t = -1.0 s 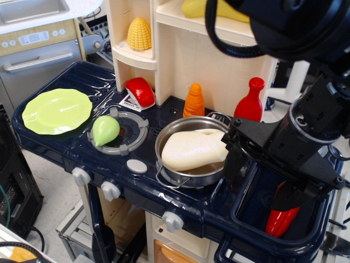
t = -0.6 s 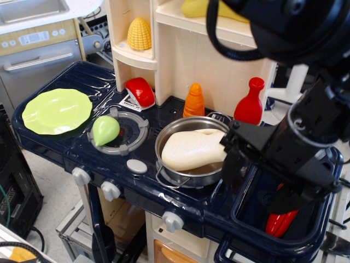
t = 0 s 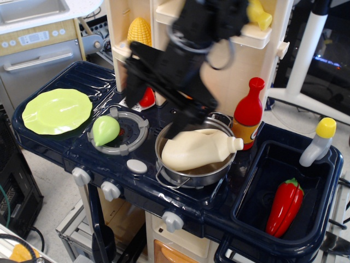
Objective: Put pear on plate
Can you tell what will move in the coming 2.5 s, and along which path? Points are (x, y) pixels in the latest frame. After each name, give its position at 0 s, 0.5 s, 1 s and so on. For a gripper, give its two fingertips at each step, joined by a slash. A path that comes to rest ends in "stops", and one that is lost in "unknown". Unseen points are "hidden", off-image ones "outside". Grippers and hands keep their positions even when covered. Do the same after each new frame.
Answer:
light green toy pear: (106, 130) (106, 130) (106, 130) (106, 129) (83, 107) (59, 98)
black robot gripper: (130, 105)/(168, 137) (90, 109)/(122, 137) (84, 121)/(113, 147) (91, 126)/(111, 145) (69, 104)/(89, 124) (48, 97)/(64, 116)

